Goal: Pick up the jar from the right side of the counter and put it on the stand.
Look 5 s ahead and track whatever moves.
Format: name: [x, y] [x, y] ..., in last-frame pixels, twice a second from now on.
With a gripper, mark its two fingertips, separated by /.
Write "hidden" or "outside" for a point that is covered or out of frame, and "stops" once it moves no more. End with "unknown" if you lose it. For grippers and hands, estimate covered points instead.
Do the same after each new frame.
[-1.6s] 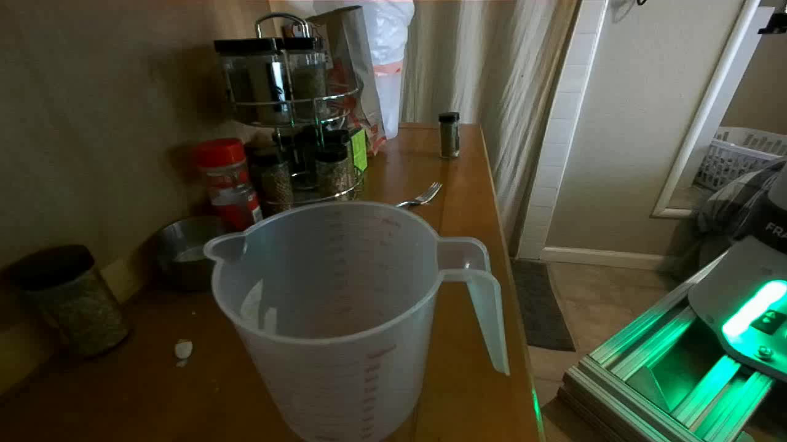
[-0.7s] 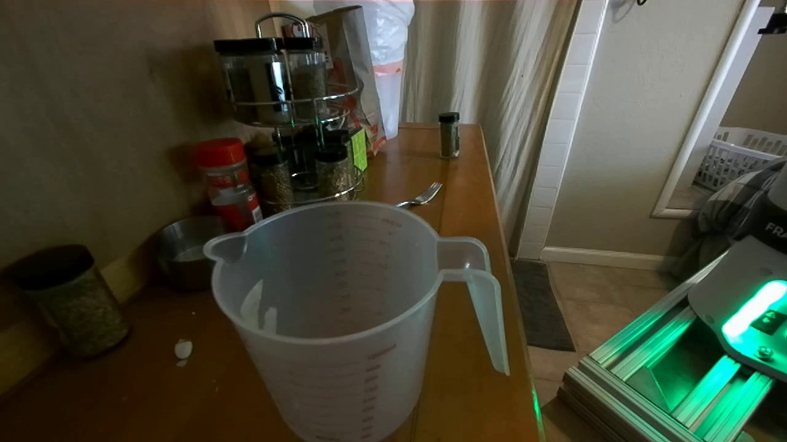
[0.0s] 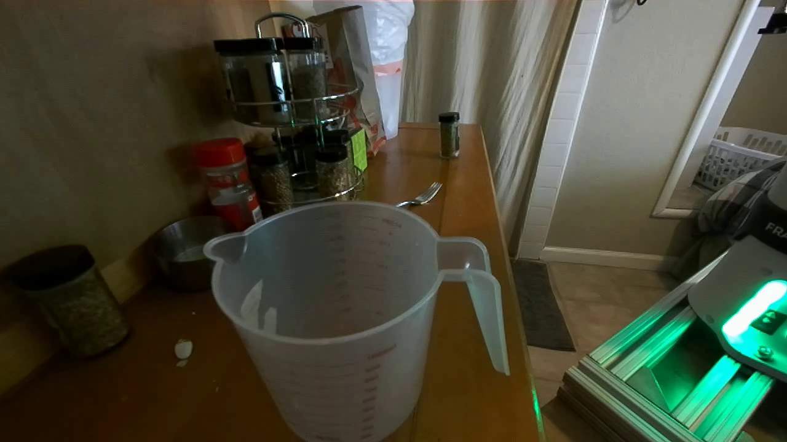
gripper: outside outside [519, 39]/[483, 42] [519, 36]/[482, 39] [516, 38]/[481, 41] [501, 67]/[472, 70] [478, 88]/[453, 97] [464, 90]/[441, 105] [462, 102]/[442, 117] [469, 114]/[451, 126] [466, 119]/[448, 129]

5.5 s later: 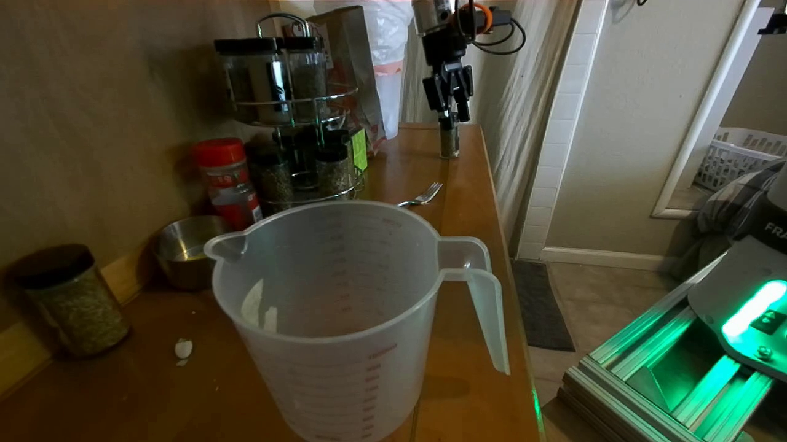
small spice jar with black lid: [449, 135] [445, 136] [444, 136] [444, 137] [444, 137] [443, 138] [437, 138] [433, 138] [433, 138] [433, 135] [436, 97]
gripper: [465, 119]/[449, 128] [460, 124]/[455, 127] [462, 123]/[457, 125] [467, 119]/[451, 126] [465, 117]/[444, 125] [462, 120]/[444, 126] [449, 126]/[440, 129] [450, 120]/[433, 126] [446, 118]/[425, 125] [438, 124]/[427, 128] [442, 84]/[431, 86]

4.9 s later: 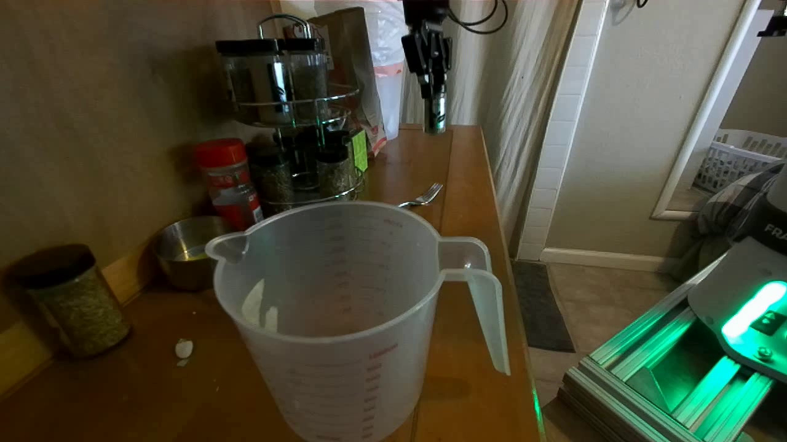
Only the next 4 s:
small spice jar with black lid: [435, 108] [438, 27] [416, 14] [371, 25] [354, 34] [349, 40] [342, 52] [337, 64] [331, 71]
gripper: [440, 94]/[429, 97] [442, 2]/outside outside [373, 2]/outside [361, 16]/[351, 11] [356, 26]/[346, 23] [344, 36]/[335, 34] [344, 45]/[334, 43] [347, 26]/[333, 20]

